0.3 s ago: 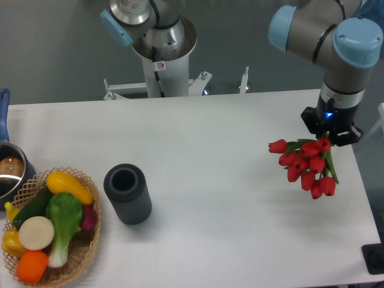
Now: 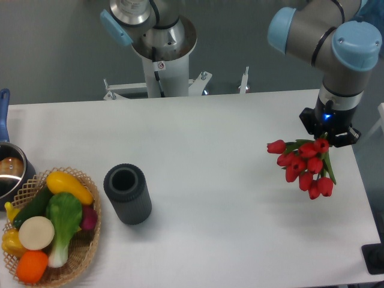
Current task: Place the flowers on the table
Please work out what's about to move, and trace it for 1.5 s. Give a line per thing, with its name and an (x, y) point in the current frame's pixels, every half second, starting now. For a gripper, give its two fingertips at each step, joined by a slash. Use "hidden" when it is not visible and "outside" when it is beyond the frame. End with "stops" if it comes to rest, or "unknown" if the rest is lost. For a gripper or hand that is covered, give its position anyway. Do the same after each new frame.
red tulip bouquet: (307, 163) (297, 166) (272, 182) (248, 198)
black robot gripper: (320, 137)/(328, 140) (311, 141)/(318, 145) (289, 155)/(297, 159) (267, 170)/(275, 174)

